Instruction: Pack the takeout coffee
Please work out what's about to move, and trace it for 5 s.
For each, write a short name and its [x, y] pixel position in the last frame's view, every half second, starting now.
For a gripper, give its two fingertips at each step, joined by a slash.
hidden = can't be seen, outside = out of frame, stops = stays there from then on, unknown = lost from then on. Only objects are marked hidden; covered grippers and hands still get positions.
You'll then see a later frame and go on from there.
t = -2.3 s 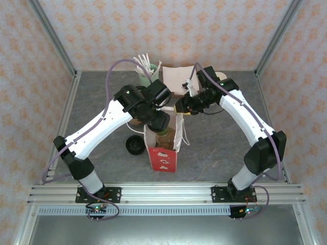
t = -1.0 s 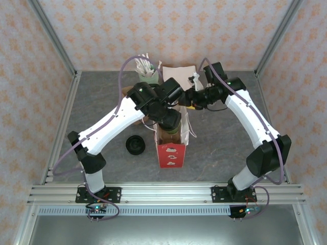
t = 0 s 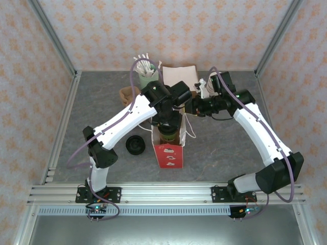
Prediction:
robot's left gripper: [161, 124]/[174, 126] [164, 122]/[178, 124] [166, 124]/[179, 126] [162, 120]/[175, 122] [163, 122]/[176, 123] [163, 125]/[175, 127] [163, 126]/[176, 128] [163, 127]/[175, 129] [163, 129]/[175, 132] stops
robot's right gripper: [183, 111]/[185, 111] [182, 110]/[186, 112] [185, 113]/[186, 113] [187, 118]/[187, 118] stops

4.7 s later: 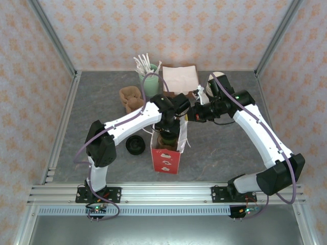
robot's left gripper: [164, 130]/[175, 133] [164, 129]/[176, 133] [164, 127]/[179, 132] [165, 127]/[179, 131] [167, 129]/[177, 132] [168, 130]/[178, 133] [171, 131]/[178, 133] [171, 130]/[181, 134] [173, 131]/[179, 133] [176, 134]/[180, 135] [177, 135]/[181, 137]

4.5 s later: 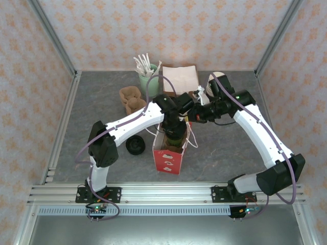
red and white paper bag: [171, 142] [170, 142] [170, 142] [171, 142] [173, 141] [174, 140] [176, 137] stops
robot's left gripper: [176, 134]/[180, 135] [177, 135]/[181, 137] [178, 137]/[182, 138] [174, 134]/[181, 136] [173, 130]/[181, 132] [171, 129]/[180, 131] [173, 120]/[182, 123] [158, 86]/[169, 86] [135, 72]/[146, 69] [133, 66]/[142, 63] [124, 54]/[132, 50]
robot's right gripper: [186, 120]/[186, 120] [187, 120]/[187, 120] [187, 121]/[187, 121] [186, 118]/[186, 118] [186, 117]/[186, 117] [186, 116]/[186, 116] [187, 113]/[187, 113] [185, 104]/[192, 105] [189, 95]/[196, 96] [189, 93]/[197, 95] [192, 91]/[200, 93]

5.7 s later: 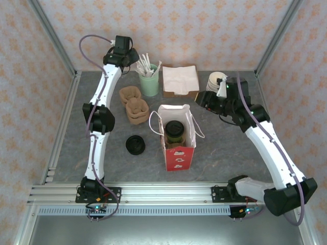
robot's left gripper: [126, 59]/[133, 55] [131, 57]/[136, 55] [134, 56]/[135, 55] [134, 56]/[135, 55] [136, 54]/[137, 53] [133, 37]/[135, 37] [126, 36]/[130, 35] [126, 47]/[132, 45] [142, 60]/[148, 59] [142, 61]/[146, 61] [142, 65]/[147, 65]
robot's right gripper: [197, 98]/[203, 101] [199, 99]/[205, 102] [200, 105]/[206, 107] [202, 107]/[207, 110] [203, 109]/[208, 111] [204, 109]/[209, 111] [204, 109]/[209, 111] [203, 111]/[208, 113] [202, 113]/[207, 115] stops

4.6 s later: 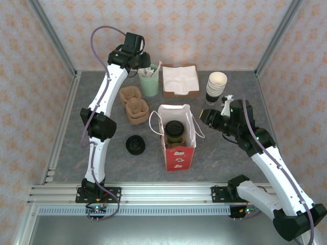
white wrapped straw: [147, 71] [147, 71] [147, 71] [147, 71] [144, 66] [142, 60] [143, 71] [146, 93] [154, 105] [161, 118] [168, 129]
robot's left gripper: [142, 61]/[146, 61] [142, 66]/[147, 66] [144, 67]/[148, 67] [145, 67]/[146, 67] [141, 56]/[142, 56] [132, 41]/[134, 41] [119, 42]/[121, 42] [132, 75]/[134, 75] [163, 96]/[164, 97] [169, 103]/[171, 104] [166, 108]/[174, 117]
robot's right gripper: [202, 114]/[207, 116] [202, 114]/[207, 116] [202, 116]/[207, 118] [202, 116]/[208, 118] [202, 116]/[208, 118] [202, 116]/[208, 118] [208, 101]/[215, 104] [202, 77]/[209, 79] [189, 72]/[195, 74] [179, 74]/[185, 75] [177, 79]/[183, 80]

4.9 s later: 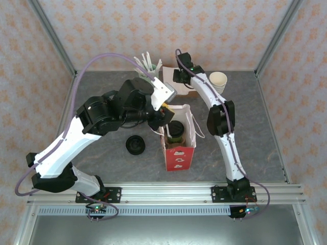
white wrapped straw: [168, 128] [167, 137] [167, 141] stops
white paper napkin: [180, 80] [180, 80] [180, 80] [180, 80] [180, 80] [180, 75] [178, 65] [183, 50] [193, 48] [183, 89] [171, 113]
robot's left gripper: [167, 107]/[172, 112] [162, 106]/[173, 117] [148, 103]/[160, 114] [141, 102]/[155, 113] [141, 102]/[155, 113] [142, 102]/[156, 113] [142, 102]/[157, 113] [139, 101]/[154, 112] [139, 102]/[162, 112] [139, 105]/[160, 112] [145, 114]/[159, 117]
robot's right gripper: [177, 77]/[182, 78] [177, 79]/[185, 79] [176, 78]/[187, 78] [176, 79]/[186, 79] [179, 79]/[182, 79] [179, 78]/[181, 78] [180, 64]/[180, 64] [183, 44]/[183, 44] [210, 42]/[210, 42] [196, 87]/[196, 87] [178, 112]/[178, 112]

